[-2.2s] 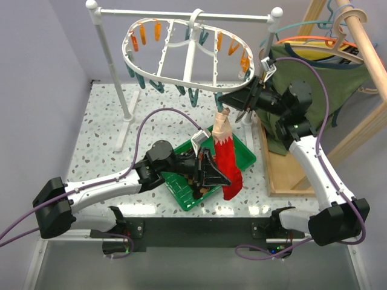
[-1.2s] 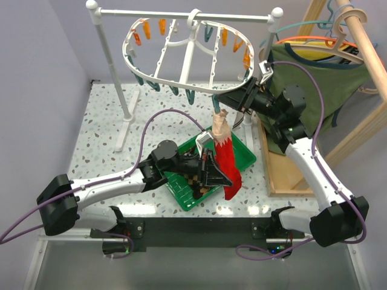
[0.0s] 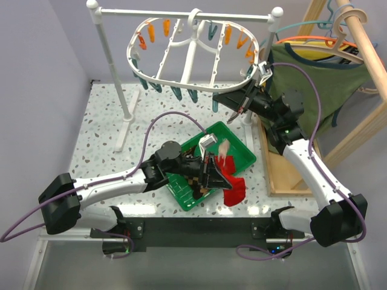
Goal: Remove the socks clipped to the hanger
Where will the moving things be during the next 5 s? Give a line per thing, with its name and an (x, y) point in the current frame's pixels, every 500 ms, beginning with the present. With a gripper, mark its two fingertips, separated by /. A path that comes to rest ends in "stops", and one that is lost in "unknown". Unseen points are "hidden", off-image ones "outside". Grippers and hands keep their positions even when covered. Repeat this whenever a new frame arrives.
red sock with beige end: (230, 177) (224, 171) (218, 167) stops
white sock with black stripes: (240, 104) (244, 105) (243, 105) (243, 106) (243, 106) (243, 110) (241, 114) (238, 125) (238, 131) (239, 135) (239, 138)
robot's left gripper: (232, 186)/(232, 186) (225, 179)/(225, 179) (195, 168)/(210, 176) (198, 157)/(213, 165) (222, 129)/(238, 139) (235, 118)/(241, 121) (240, 124)/(240, 124) (240, 133)/(240, 133) (240, 145)/(240, 145) (243, 151)/(243, 151) (247, 154)/(247, 154)
robot's right gripper: (214, 97)/(214, 97) (215, 98)/(216, 98) (215, 99)/(215, 99) (211, 100)/(212, 100) (210, 100)/(211, 100) (212, 101)/(213, 101) (210, 107)/(215, 107) (226, 120)/(237, 118) (235, 106)/(251, 105) (229, 100)/(244, 99) (222, 100)/(236, 97)

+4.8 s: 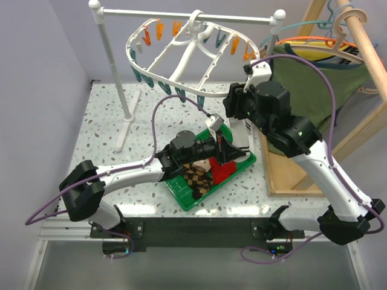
white sock with black stripes: (239, 138) (239, 139) (238, 141) (222, 161) (210, 164) stops
white sock with black stripes: (247, 115) hidden hidden hidden (238, 115) (238, 115) (238, 115) (238, 116) (237, 117) (234, 121) (234, 132)
robot's left gripper: (245, 153)/(245, 153) (247, 155)/(247, 155) (246, 156)/(246, 156) (233, 159)/(233, 159) (210, 157)/(218, 160) (205, 158)/(215, 161) (216, 133)/(230, 138) (227, 119)/(242, 127) (237, 117)/(237, 117) (237, 122)/(237, 122) (237, 134)/(237, 134)
robot's right gripper: (224, 100)/(238, 97) (223, 98)/(236, 96) (226, 99)/(234, 97) (224, 101)/(231, 99) (224, 102)/(231, 100) (223, 102)/(230, 100) (221, 103)/(228, 101) (221, 104)/(227, 102) (221, 105)/(227, 103) (218, 106)/(226, 104) (207, 118)/(230, 111)

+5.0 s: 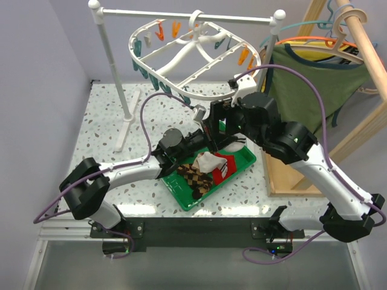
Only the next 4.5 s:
white sock with black stripes: (234, 133) (233, 136) (230, 139) (230, 140) (227, 154) (215, 160) (207, 163) (203, 163) stops
robot's left gripper: (237, 137)/(237, 137) (235, 143)/(235, 143) (234, 146)/(234, 146) (233, 147)/(233, 147) (233, 147)/(233, 147) (222, 155)/(223, 155) (201, 158)/(216, 163) (188, 153)/(205, 160) (181, 157)/(194, 167) (167, 164)/(167, 181)
robot's right gripper: (207, 120)/(231, 113) (226, 118)/(251, 113) (222, 107)/(239, 102) (218, 105)/(231, 100) (224, 99)/(227, 98) (222, 100)/(226, 99) (221, 103)/(226, 102) (215, 119)/(241, 113) (216, 157)/(236, 150) (212, 174)/(224, 169)

